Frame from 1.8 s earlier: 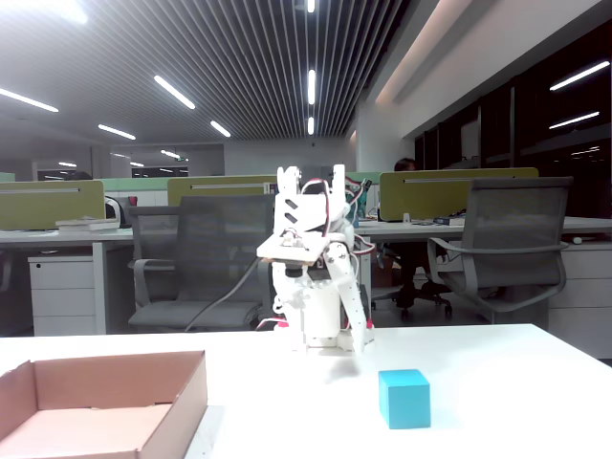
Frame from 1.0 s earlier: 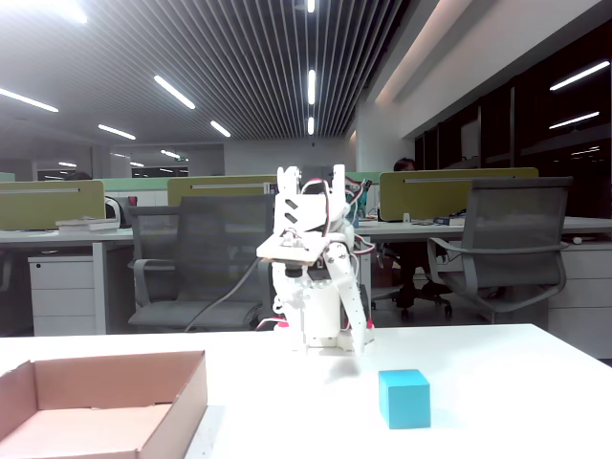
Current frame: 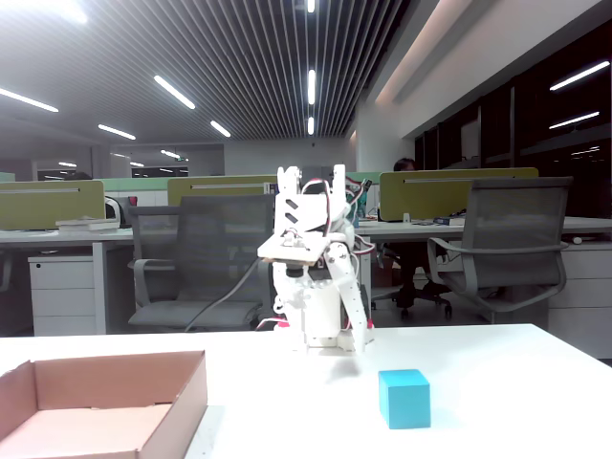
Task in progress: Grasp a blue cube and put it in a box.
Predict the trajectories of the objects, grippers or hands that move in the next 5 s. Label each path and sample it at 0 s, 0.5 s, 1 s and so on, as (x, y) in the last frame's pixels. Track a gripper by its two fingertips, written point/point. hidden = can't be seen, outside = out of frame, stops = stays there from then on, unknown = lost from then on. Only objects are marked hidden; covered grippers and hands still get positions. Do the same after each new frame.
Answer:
blue cube: (404, 399) (404, 399) (404, 399) (404, 399) (404, 399) (404, 399) (404, 399) (401, 396) (398, 394) (395, 391) (316, 330)
gripper: (310, 361)/(323, 361) (317, 346)/(331, 346) (328, 306)/(355, 305) (353, 328)/(395, 331) (375, 375)/(425, 384) (387, 402)/(431, 410) (390, 413)/(419, 418) (396, 413)/(413, 416) (396, 411)/(402, 412) (383, 401)/(389, 402) (318, 332)/(323, 333)

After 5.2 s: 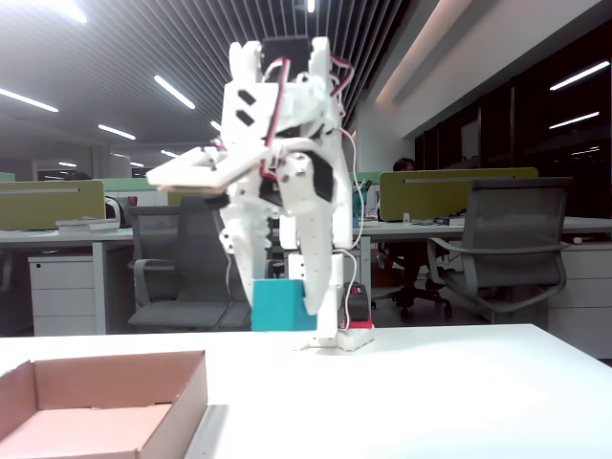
blue cube: (284, 305) (208, 331) (131, 357) (73, 387) (84, 421) stops
gripper: (264, 310)/(267, 310) (120, 289)/(119, 288) (74, 317)/(72, 317) (57, 396)/(53, 398) (73, 447)/(70, 450) (86, 430)/(67, 448) (143, 288)/(143, 286) (263, 250)/(274, 248) (300, 294)/(306, 294) (315, 354)/(321, 354) (323, 361)/(328, 361)

